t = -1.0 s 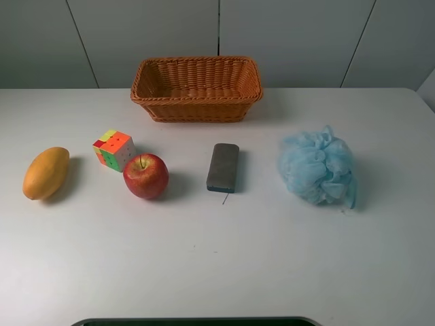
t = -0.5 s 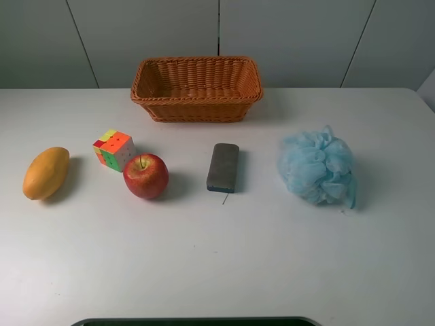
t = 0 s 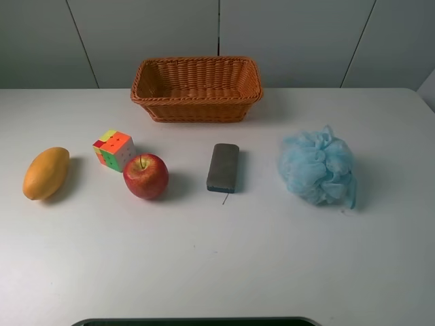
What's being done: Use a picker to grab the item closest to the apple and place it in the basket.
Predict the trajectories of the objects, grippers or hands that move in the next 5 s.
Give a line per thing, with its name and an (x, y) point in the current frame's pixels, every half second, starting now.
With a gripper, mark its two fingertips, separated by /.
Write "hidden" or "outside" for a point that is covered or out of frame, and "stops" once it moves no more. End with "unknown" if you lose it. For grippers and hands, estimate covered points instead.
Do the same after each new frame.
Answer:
multicolored puzzle cube: (115, 150) (115, 150) (115, 150) (115, 150) (115, 150) (114, 148) (109, 137) (104, 127) (99, 110) (110, 67) (158, 68)
black robot gripper: outside outside outside (59, 135)/(99, 144) (82, 142)/(116, 153) (98, 146)/(129, 159) (93, 136)/(124, 150) (87, 126)/(119, 140) (82, 110)/(116, 124) (94, 68)/(132, 78) (144, 69)/(174, 77)

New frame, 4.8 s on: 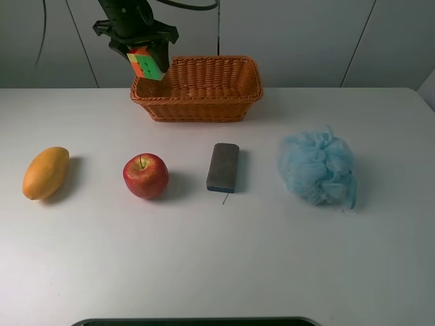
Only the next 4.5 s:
multicolored puzzle cube: (148, 61) (174, 79) (191, 86) (197, 86) stops
black robot gripper: (133, 62)/(165, 71) (159, 80)/(188, 86) (172, 87)/(201, 92) (172, 84)/(203, 88) (154, 41)/(190, 43) (67, 19)/(114, 28) outside outside outside outside

